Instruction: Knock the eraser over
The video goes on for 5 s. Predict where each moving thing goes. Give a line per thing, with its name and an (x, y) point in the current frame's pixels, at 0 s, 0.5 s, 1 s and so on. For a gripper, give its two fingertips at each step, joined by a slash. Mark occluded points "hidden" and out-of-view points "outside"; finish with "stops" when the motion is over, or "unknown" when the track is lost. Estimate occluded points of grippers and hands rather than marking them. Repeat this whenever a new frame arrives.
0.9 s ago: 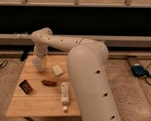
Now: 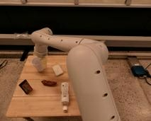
black rectangular eraser: (26, 87) (26, 87) (26, 87) (26, 87) (26, 87) (26, 87) (26, 87) (26, 87) (26, 87) (30, 91) (35, 96)
robot's right gripper: (43, 69)/(33, 58) (43, 69)/(33, 58) (43, 69)/(33, 58) (43, 69)/(33, 58) (42, 68)/(32, 58) (30, 67)/(17, 58) (23, 72)/(7, 65) (20, 77)/(5, 70) (17, 83)/(1, 78) (25, 90)/(10, 84) (29, 90)/(15, 82)

